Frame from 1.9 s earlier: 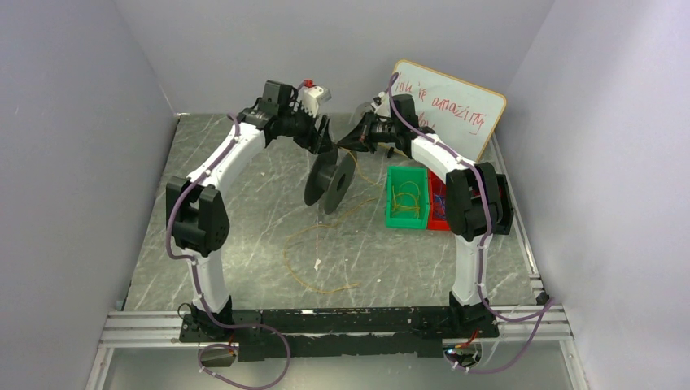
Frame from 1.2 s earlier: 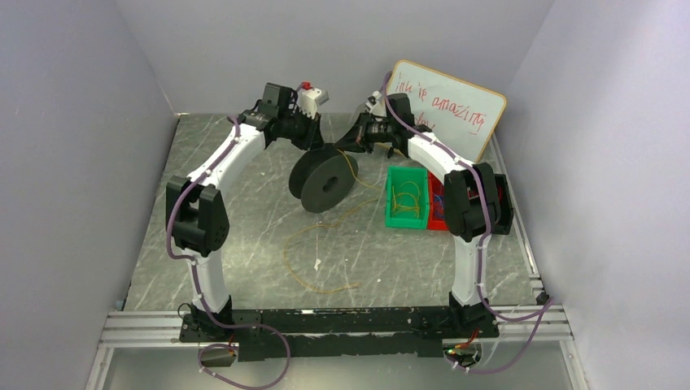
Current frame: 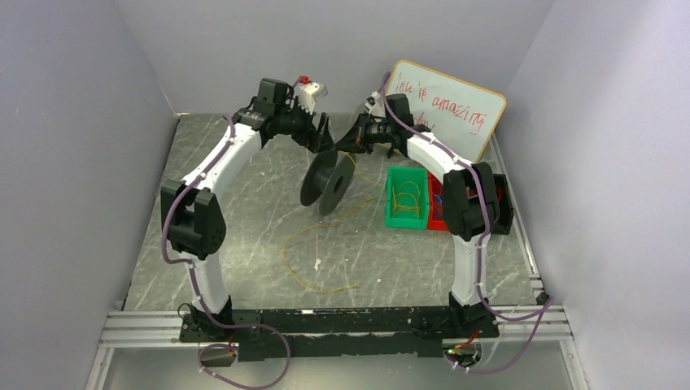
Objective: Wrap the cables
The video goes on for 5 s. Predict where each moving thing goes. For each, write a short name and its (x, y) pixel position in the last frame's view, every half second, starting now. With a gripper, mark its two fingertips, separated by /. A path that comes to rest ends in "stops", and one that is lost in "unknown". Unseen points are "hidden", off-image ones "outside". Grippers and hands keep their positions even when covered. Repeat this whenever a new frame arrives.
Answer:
black spool: (328, 181) (327, 182) (327, 183) (327, 183) (323, 185) (318, 187) (319, 188) (319, 192) (320, 197) stops
robot's left gripper: (318, 135)/(335, 147) (326, 144)/(339, 155) (329, 146)/(336, 153) (329, 150)/(334, 156) (329, 151)/(330, 153) (327, 156)/(327, 156) (333, 164)/(333, 165) (334, 164)/(334, 164) (337, 170)/(337, 170) (339, 169)/(339, 169) (336, 164)/(339, 176)
robot's right gripper: (333, 148)/(333, 148) (333, 148)/(333, 148) (332, 149)/(332, 149) (332, 149)/(332, 149) (333, 151)/(333, 151) (333, 152)/(333, 152) (344, 138)/(351, 137) (342, 148)/(347, 138) (338, 168)/(341, 155) (339, 173)/(339, 168) (339, 173)/(339, 173)

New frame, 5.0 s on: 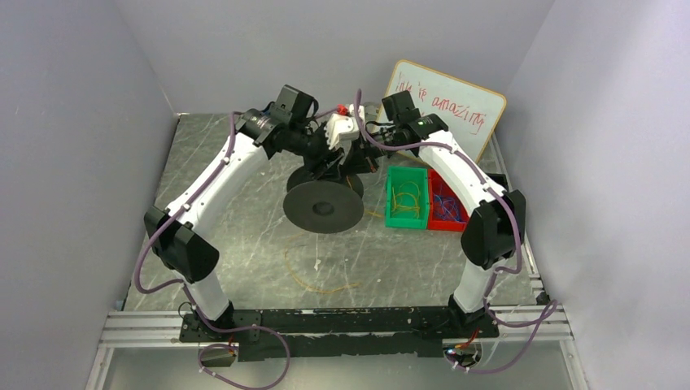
black spool: (323, 199) (336, 203) (349, 207) (351, 216) (351, 216) (350, 218) (348, 218) (346, 218) stops
thin yellow cable: (328, 232) (325, 234) (322, 237) (321, 241) stops
robot's left gripper: (336, 162)/(340, 178) (322, 146)/(332, 173) (316, 140)/(326, 164) (327, 167)/(333, 190) (330, 173)/(335, 193) (326, 173)/(333, 197) (315, 180)/(322, 201) (326, 194)/(329, 217) (327, 188)/(331, 207) (319, 186)/(328, 208) (319, 190)/(327, 213)
robot's right gripper: (340, 172)/(340, 172) (354, 165)/(354, 165) (356, 187)/(356, 187) (355, 195)/(355, 195) (352, 194)/(352, 194) (354, 198)/(354, 198) (352, 193)/(352, 193) (350, 197)/(350, 197) (344, 197)/(344, 197) (341, 198)/(341, 198) (339, 201)/(339, 201)

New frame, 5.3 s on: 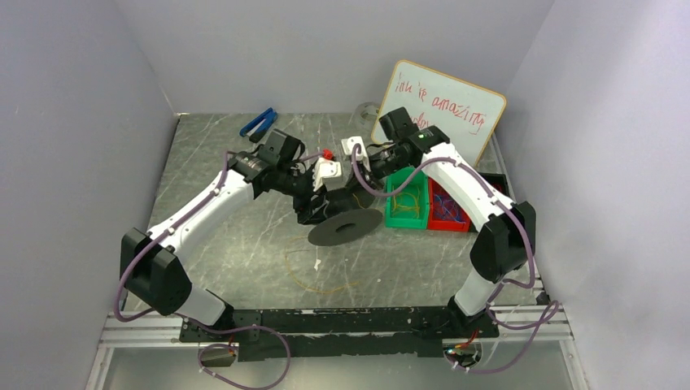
black spool: (343, 215) (342, 217) (340, 221) (339, 223) (341, 219) (347, 207) (346, 202) (345, 197) (341, 213) stops
robot's left gripper: (326, 198)/(329, 222) (327, 206)/(327, 206) (325, 207)/(325, 207) (324, 206)/(324, 206) (320, 192)/(324, 205) (301, 150)/(313, 178) (305, 164)/(313, 191) (310, 179)/(317, 204) (324, 169)/(330, 194) (329, 182)/(329, 206) (332, 189)/(331, 213)
robot's right gripper: (343, 192)/(343, 192) (345, 196)/(345, 196) (353, 201)/(347, 179) (360, 202)/(356, 188) (356, 198)/(356, 198) (352, 186)/(352, 186) (355, 178)/(355, 178) (357, 178)/(357, 178) (346, 194)/(346, 194) stops

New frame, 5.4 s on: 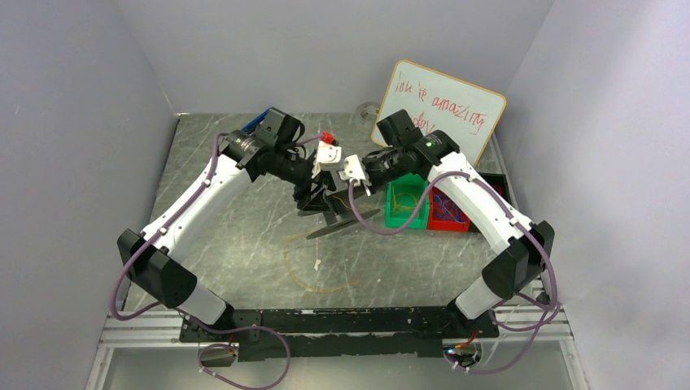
robot's left gripper: (335, 192)/(333, 212) (336, 194)/(336, 202) (339, 191)/(339, 196) (339, 187)/(339, 196) (340, 185)/(340, 192) (339, 179)/(340, 202) stops

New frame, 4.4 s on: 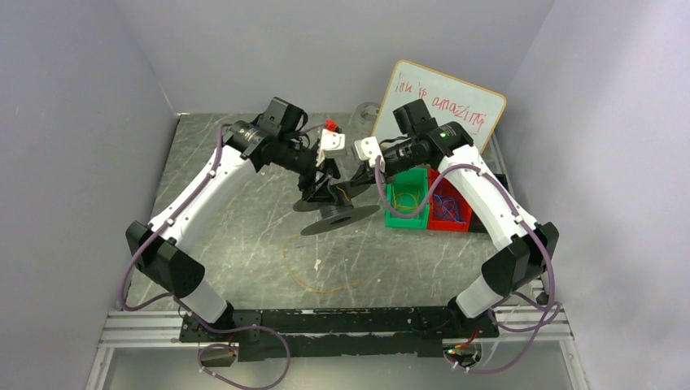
black spool: (336, 207) (336, 209) (339, 210) (340, 210) (339, 210) (329, 189) (316, 162) (308, 155) (304, 153) stops
thin yellow cable: (317, 237) (317, 237) (317, 237) (317, 237) (317, 237) (318, 231) (319, 224) (312, 223) (308, 221) stops
robot's left gripper: (339, 179)/(338, 203) (341, 180)/(339, 203) (341, 185)/(340, 202) (340, 191)/(340, 194) (340, 188)/(340, 188) (328, 170)/(328, 170) (307, 138)/(308, 138) (297, 134)/(297, 134) (292, 132)/(293, 132) stops
robot's right gripper: (350, 184)/(350, 184) (350, 185)/(350, 185) (351, 186)/(351, 186) (352, 187)/(352, 187) (354, 185)/(350, 169) (379, 171)/(381, 137) (373, 226)/(363, 194) (335, 238)/(329, 211) (321, 227)/(319, 204) (313, 223)/(312, 218) (312, 230)/(312, 230)

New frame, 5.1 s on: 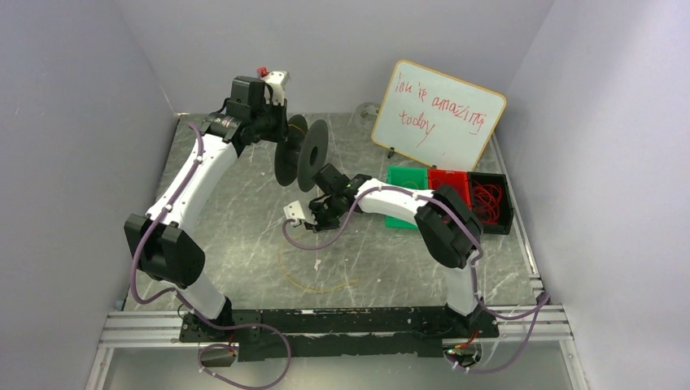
black spool: (302, 153) (296, 155) (303, 165) (310, 176) (317, 187) (318, 187) (319, 186) (319, 184) (319, 176) (316, 168) (313, 165)
thin yellow cable: (305, 221) (305, 223) (307, 212) (310, 199) (312, 185) (323, 184) (336, 185) (347, 186) (345, 186) (340, 186) (336, 184)
robot's left gripper: (289, 132)/(290, 132) (286, 134)/(286, 134) (298, 146)/(299, 146) (306, 159)/(307, 159) (314, 166)/(314, 166) (317, 176)/(317, 176) (309, 171)/(309, 171) (308, 159)/(308, 159) (302, 150)/(303, 151) (300, 142)/(300, 143) (294, 136)/(294, 136)
robot's right gripper: (313, 232)/(313, 232) (302, 228)/(302, 228) (292, 223)/(292, 223) (293, 205)/(293, 205) (317, 181)/(317, 181) (337, 171)/(337, 171) (361, 170)/(361, 170) (363, 177)/(363, 177) (363, 176)/(363, 176) (352, 186)/(352, 186) (349, 190)/(348, 190)

